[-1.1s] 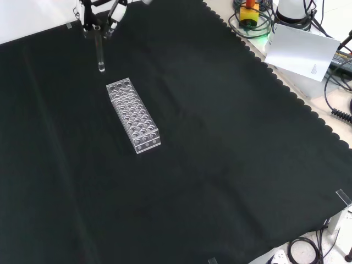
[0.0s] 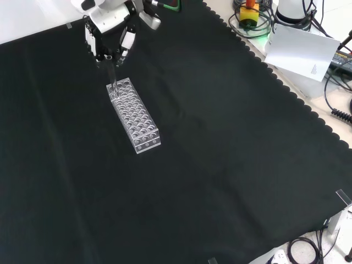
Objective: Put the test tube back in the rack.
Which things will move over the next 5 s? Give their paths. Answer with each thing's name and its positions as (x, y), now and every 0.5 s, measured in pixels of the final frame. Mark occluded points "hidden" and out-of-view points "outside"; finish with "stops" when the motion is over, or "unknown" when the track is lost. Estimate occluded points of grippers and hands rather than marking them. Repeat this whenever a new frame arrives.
clear glass test tube: (113, 78) (118, 86) (122, 91) (123, 93) (122, 95) (121, 97) (122, 99) (122, 101) (123, 104) (124, 107) (126, 109)
robot's hand: (114, 59) (118, 68) (123, 73) (123, 75) (122, 78) (122, 81) (122, 83) (123, 87) (125, 89) (125, 92) (129, 98)

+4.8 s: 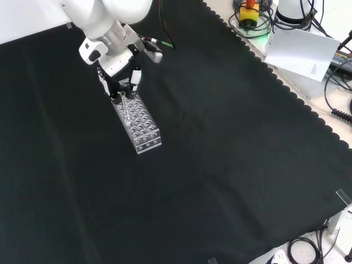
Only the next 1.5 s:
robot's hand: (127, 94) (129, 99) (128, 98) (117, 106)

